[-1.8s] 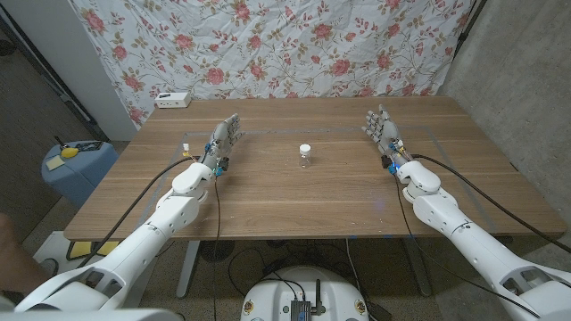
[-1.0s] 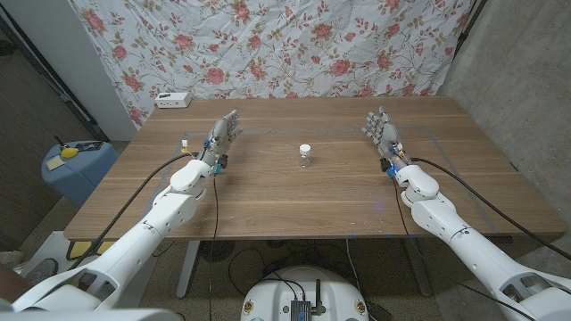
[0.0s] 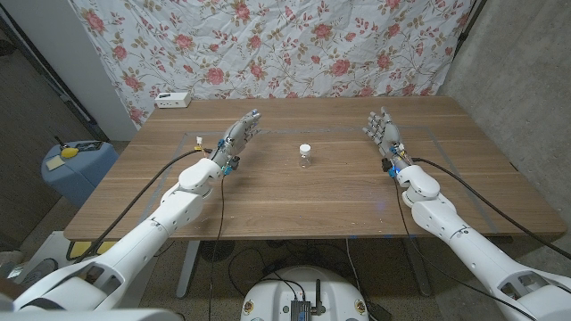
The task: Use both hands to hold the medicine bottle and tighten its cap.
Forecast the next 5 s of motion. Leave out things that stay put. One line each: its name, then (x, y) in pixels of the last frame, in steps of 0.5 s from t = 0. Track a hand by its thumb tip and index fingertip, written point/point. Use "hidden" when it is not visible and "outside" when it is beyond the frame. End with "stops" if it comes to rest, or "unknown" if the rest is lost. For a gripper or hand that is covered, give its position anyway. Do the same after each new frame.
left robot hand: (256, 110)/(260, 115) (271, 113)/(274, 119) (282, 117)/(284, 123) (293, 132)/(291, 122) (299, 143)/(294, 121) (301, 147)/(294, 120) (303, 151)/(294, 122) (304, 155)/(294, 126) (306, 158)/(294, 129) (306, 160)/(296, 132) (306, 161)/(298, 134)
right robot hand: (383, 107)/(371, 112) (386, 107)/(375, 112) (389, 106)/(378, 112) (392, 106)/(381, 111) (394, 105)/(383, 111) (395, 106)/(385, 111) stops

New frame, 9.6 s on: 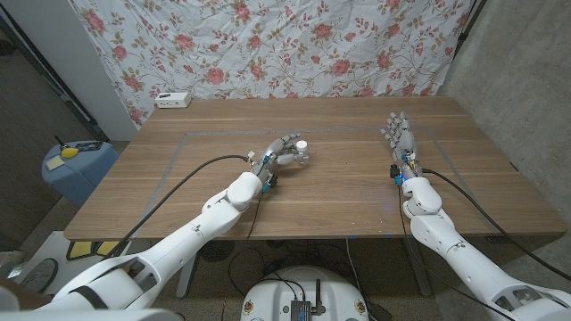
clear medicine bottle with white cap: (302, 152) (304, 148) (305, 143) (307, 139) (307, 136) (309, 135) (310, 135) (313, 136) (315, 137) stops
left robot hand: (308, 158)/(300, 135) (310, 152)/(301, 130) (312, 147)/(301, 126) (313, 142)/(302, 122) (315, 139)/(302, 119) (317, 137)/(304, 118) (318, 138)/(306, 119) (321, 138)/(308, 120) (323, 140)/(311, 121) (325, 141)/(314, 121) (327, 141)/(317, 120)
right robot hand: (402, 112)/(393, 113) (402, 112)/(392, 113) (402, 111)/(392, 113) (401, 110)/(391, 111) (400, 108)/(390, 109) (396, 105)/(387, 108) (388, 101)/(380, 104) (378, 96)/(373, 98) (370, 96)/(366, 96) (362, 95)/(358, 93) (353, 95)/(351, 93)

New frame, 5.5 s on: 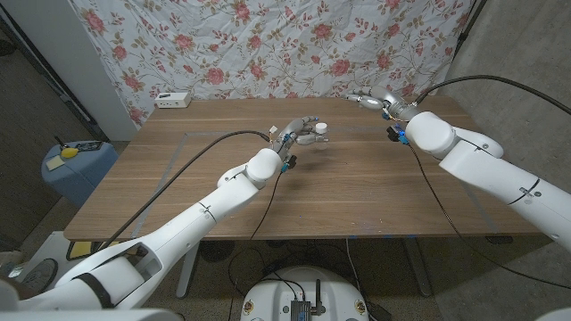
right robot hand: (346, 96)/(348, 93) (333, 103)/(340, 98) (330, 111)/(336, 102) (328, 119)/(333, 106) (324, 126)/(331, 112) (324, 130)/(331, 116) (323, 132)/(330, 117) stops

